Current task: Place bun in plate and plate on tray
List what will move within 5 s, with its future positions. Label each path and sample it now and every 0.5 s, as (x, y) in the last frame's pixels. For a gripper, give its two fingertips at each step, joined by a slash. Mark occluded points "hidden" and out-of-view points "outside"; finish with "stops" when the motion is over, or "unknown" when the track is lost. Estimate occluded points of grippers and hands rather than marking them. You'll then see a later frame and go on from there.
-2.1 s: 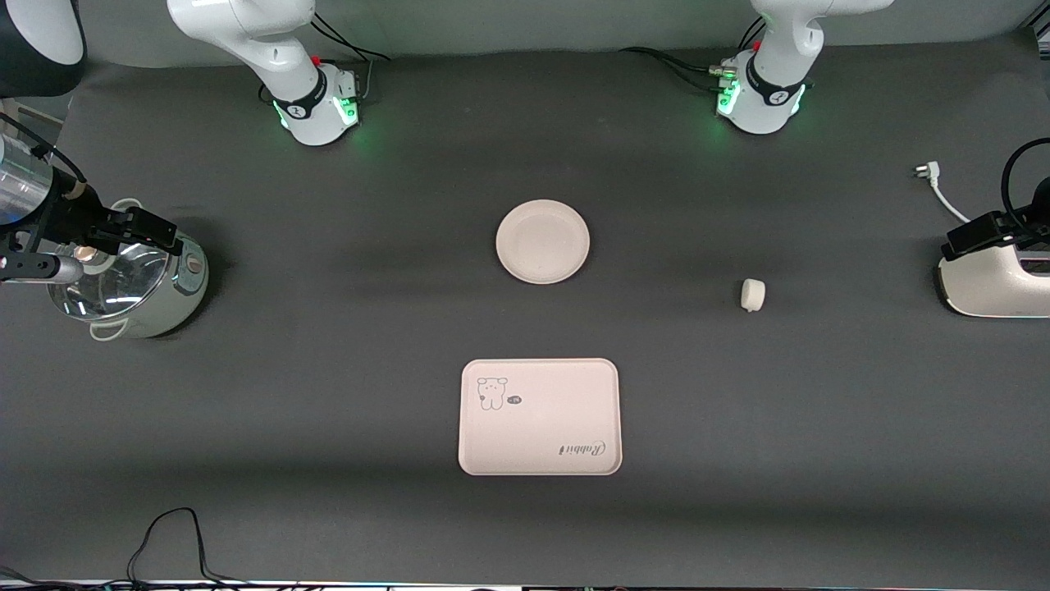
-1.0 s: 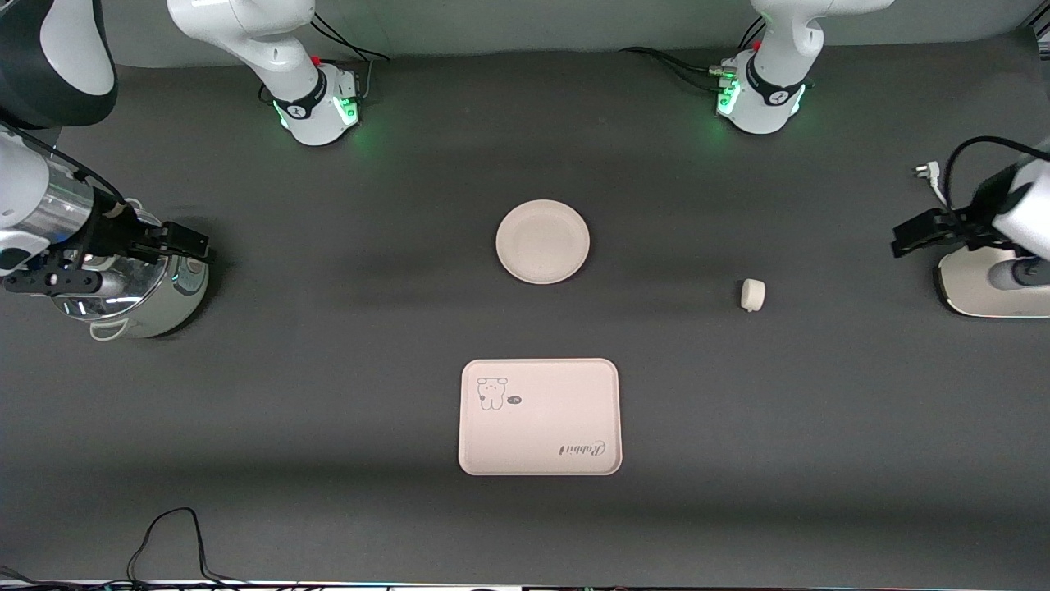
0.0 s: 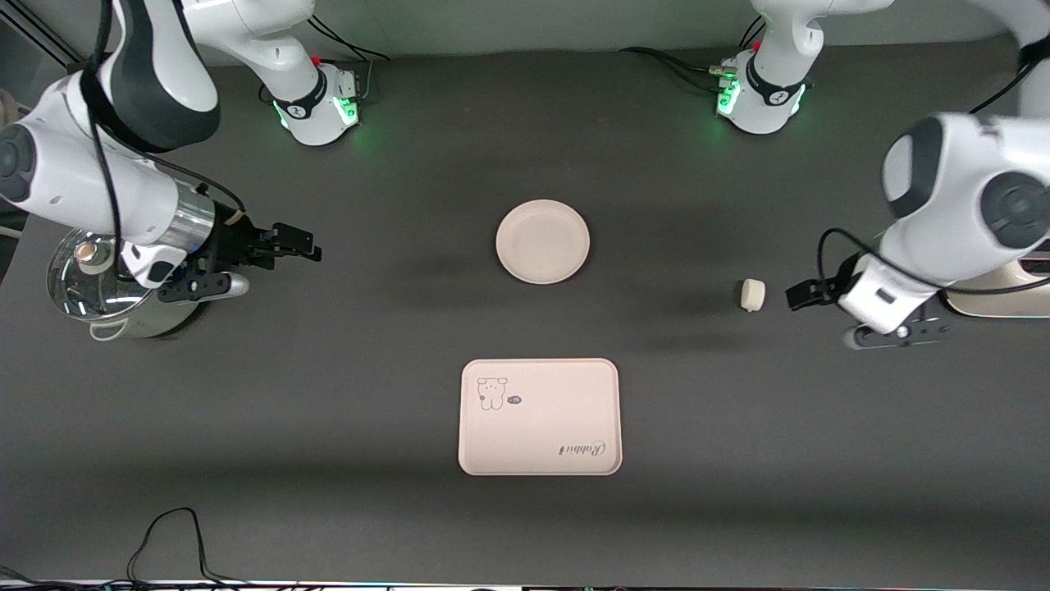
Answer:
small white bun: (753, 295) (753, 295) (753, 295) (753, 295) (756, 294) (733, 283) (654, 258) hidden hidden hidden hidden
robot's left gripper: (795, 304)/(849, 299) (758, 313)/(804, 308) (739, 311)/(781, 307) (735, 304)/(764, 302) (745, 305)/(755, 304) (768, 295)/(780, 293) (668, 271)/(681, 268) (543, 263)/(555, 259) (524, 253)/(536, 248) (531, 252)/(550, 245) (528, 267)/(566, 250)
robot's right gripper: (274, 263)/(318, 256) (303, 261)/(347, 253) (349, 249)/(396, 243) (365, 249)/(411, 242) (373, 248)/(419, 240) (375, 249)/(420, 241) (378, 255)/(423, 246) (374, 259)/(419, 252) (369, 264)/(413, 257) (388, 265)/(431, 258) (402, 273)/(444, 267)

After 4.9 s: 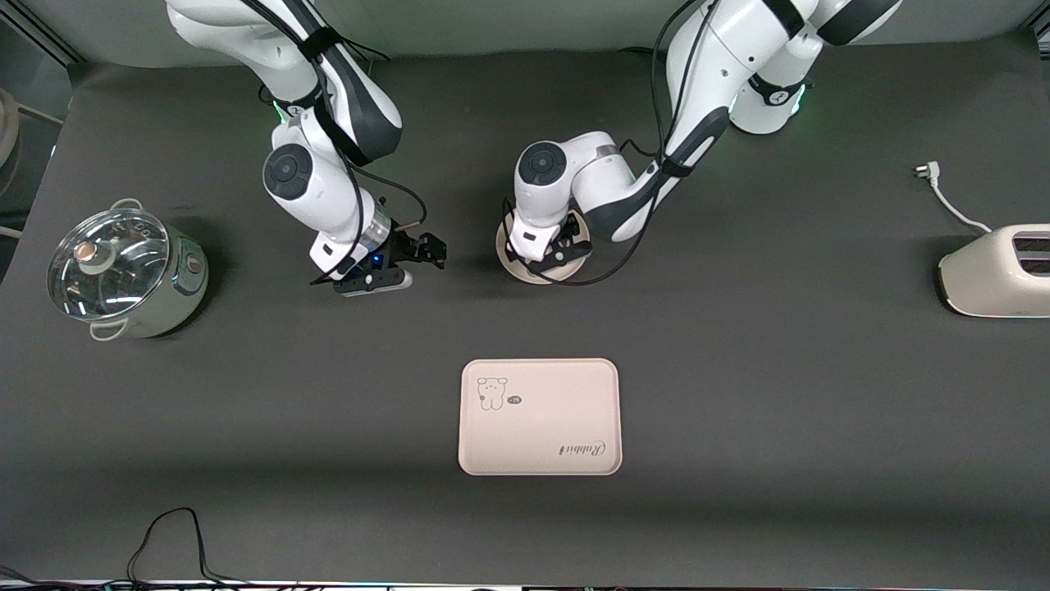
small white bun: hidden hidden (540, 245) (540, 245) (540, 245) (537, 248) (542, 258) (544, 281) (541, 354) (538, 427) (536, 426)
round white plate: (543, 241) (543, 241) (543, 241) (543, 241) (543, 241) (542, 245) (545, 254) (547, 278) (544, 353) (541, 428) (540, 427)
robot's left gripper: (522, 259)/(560, 244) (570, 288)/(612, 270) (682, 316)/(733, 303) (821, 313)/(879, 300) (877, 308)/(934, 295) (874, 305)/(933, 291) (889, 299)/(948, 284) (885, 296)/(948, 283) (896, 289)/(961, 276) stops
robot's right gripper: (398, 272)/(441, 265) (412, 268)/(453, 261) (461, 254)/(500, 250) (478, 251)/(513, 247) (481, 254)/(510, 251) (498, 254)/(500, 254) (500, 254)/(501, 253) (498, 273)/(500, 273) (479, 377)/(480, 377) (492, 417)/(493, 417) (484, 416)/(498, 419)

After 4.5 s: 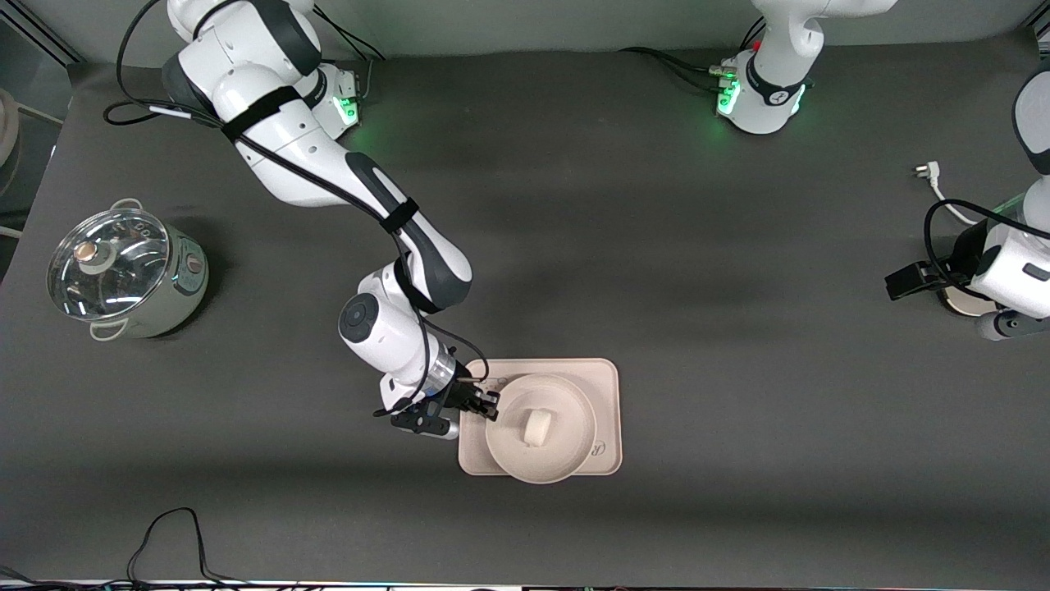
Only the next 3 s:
robot's right gripper: (492, 417)/(493, 417) (484, 416)/(498, 419) (448, 417)/(491, 420) (319, 372)/(372, 370) (188, 273)/(240, 272) (129, 234)/(188, 237) (143, 241)/(203, 244)

